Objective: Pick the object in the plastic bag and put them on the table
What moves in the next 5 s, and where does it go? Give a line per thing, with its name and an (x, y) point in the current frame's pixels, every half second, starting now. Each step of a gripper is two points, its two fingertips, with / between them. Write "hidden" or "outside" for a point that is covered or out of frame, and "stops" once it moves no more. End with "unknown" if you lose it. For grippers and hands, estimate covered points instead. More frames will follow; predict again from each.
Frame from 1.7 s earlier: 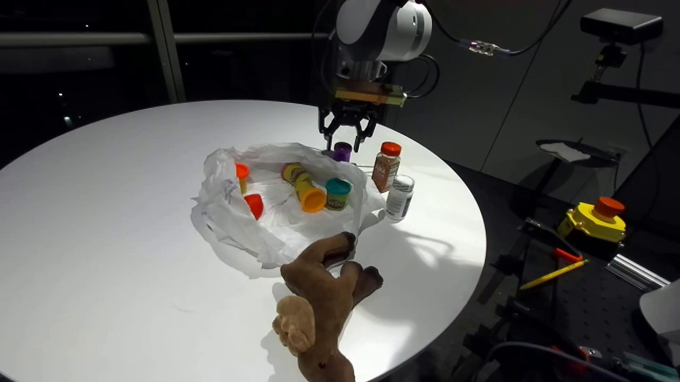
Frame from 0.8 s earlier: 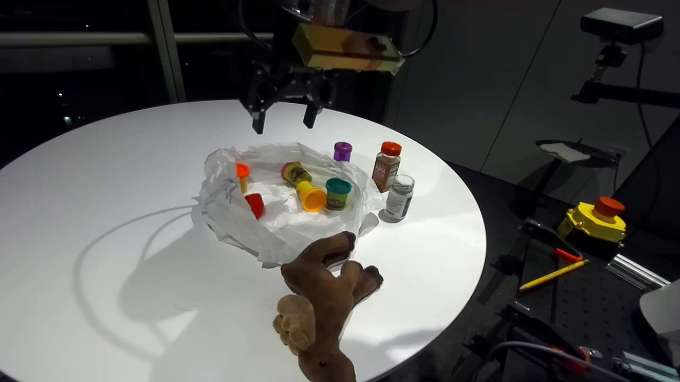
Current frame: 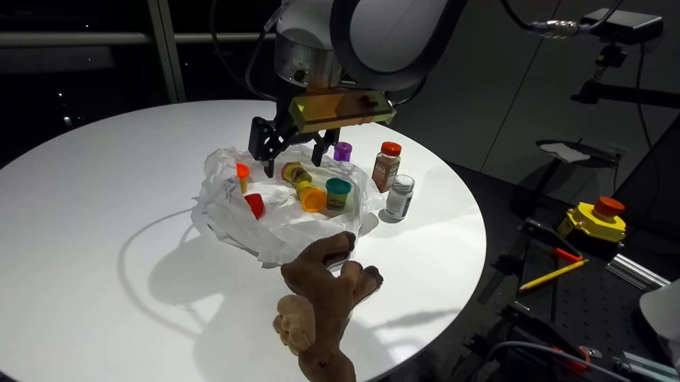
yellow tub with orange lid: (309, 195) (310, 195) (310, 195) (311, 193) (318, 154) (324, 114) (341, 79) (408, 83) (425, 127) (410, 157) (402, 164)
gripper: (313, 163)/(270, 174) (315, 169)/(274, 178) (324, 178)/(285, 188) (319, 187)/(293, 196) (308, 189)/(294, 194) (284, 141)/(265, 144) (348, 70)/(330, 68) (418, 76)/(402, 75) (433, 128)/(419, 128) (411, 155)/(400, 157) (410, 146)/(384, 148)

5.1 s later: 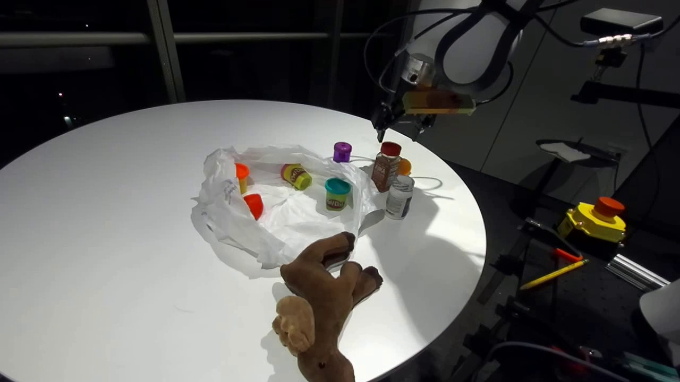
gripper: (410, 139)/(380, 140) (388, 103)/(353, 103) (329, 121)/(285, 136) (324, 156)/(285, 187) (330, 168)/(300, 195) (335, 176)/(317, 207) (328, 168)/(318, 200) (324, 160)/(320, 190) (328, 170)/(332, 198) (331, 180)/(338, 206) (324, 179)/(334, 205)

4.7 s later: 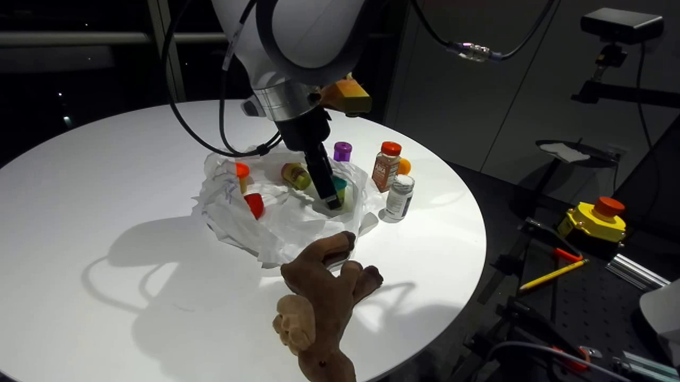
yellow tub with teal lid: (335, 192) (336, 192) (337, 192) (337, 192) (335, 192) (335, 193) (311, 187) (295, 161) (375, 112) (454, 113) (458, 166)
gripper: (328, 179)/(336, 205) (323, 178)/(333, 204) (322, 173)/(334, 200) (326, 170)/(336, 195) (331, 175)/(341, 199) (337, 184)/(342, 196) (312, 185)/(316, 198) (294, 150)/(291, 166) (381, 100)/(374, 116) (462, 102)/(451, 116) (461, 162)/(452, 175)

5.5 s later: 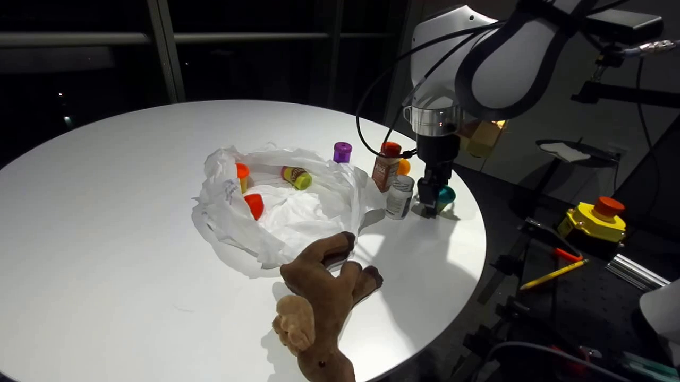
gripper: (438, 202)/(432, 213) (426, 176)/(414, 196) (427, 137)/(417, 160) (381, 115)/(356, 145) (318, 127)/(278, 151) (298, 174)/(260, 198) (273, 203)/(233, 228) (264, 191)/(227, 216) (259, 189)/(216, 209) (264, 170)/(216, 178) (290, 176)/(243, 187)

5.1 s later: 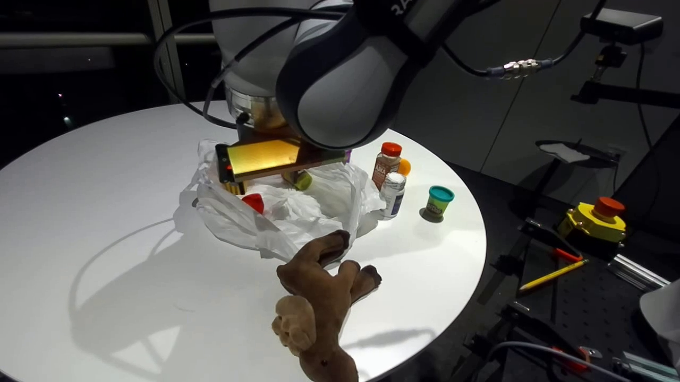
red toy strawberry: (251, 207) (251, 207) (251, 207) (248, 205) (248, 207) (256, 178) (310, 154) (369, 189) (388, 214) (397, 228) (402, 230)
gripper: (291, 179)/(243, 189) (285, 187)/(236, 193) (276, 198)/(228, 201) (257, 201)/(235, 201) (257, 202)/(237, 202) (264, 178)/(241, 177) (320, 147)/(297, 145) (376, 183)/(357, 184) (394, 207)/(377, 210) (401, 222)/(385, 226) (401, 203)/(364, 214)

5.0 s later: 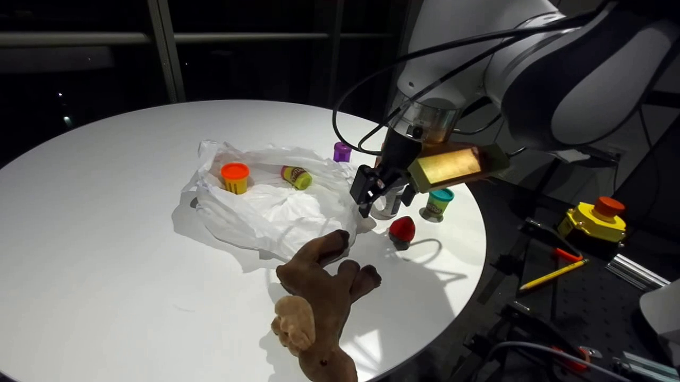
gripper: (401, 203)/(364, 214) (351, 175)/(306, 190) (297, 162)/(245, 177) (282, 154)/(234, 166) (272, 154)/(226, 169) (263, 159)/(220, 174) (260, 159)/(217, 172) (246, 166)/(229, 171) (243, 167)/(229, 171) (253, 161)/(212, 173) (259, 165)/(216, 178)

